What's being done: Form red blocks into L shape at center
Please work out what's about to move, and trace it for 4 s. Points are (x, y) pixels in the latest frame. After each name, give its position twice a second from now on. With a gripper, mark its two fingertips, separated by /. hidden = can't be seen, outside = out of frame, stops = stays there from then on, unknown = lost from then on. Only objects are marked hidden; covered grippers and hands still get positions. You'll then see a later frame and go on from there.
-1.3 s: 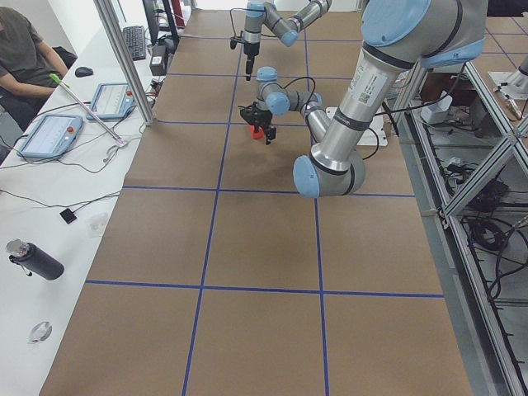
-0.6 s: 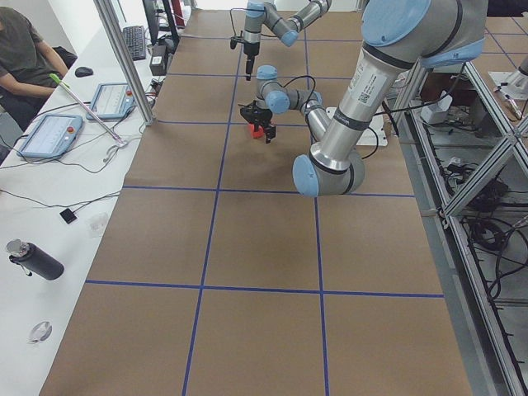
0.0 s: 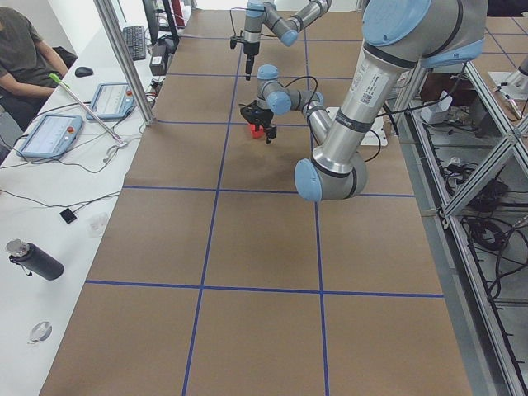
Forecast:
robot's left gripper: (268, 143)/(257, 132) (271, 151)/(262, 137) (256, 168)/(254, 151) (232, 206)/(239, 185) (220, 246)/(232, 222) (215, 256)/(230, 232) (217, 266)/(231, 240) stops
robot's right gripper: (248, 82)/(250, 75) (244, 75)/(246, 68) (237, 55)/(239, 49) (235, 32)/(236, 26) (241, 14)/(240, 8) (243, 9)/(242, 3) stops

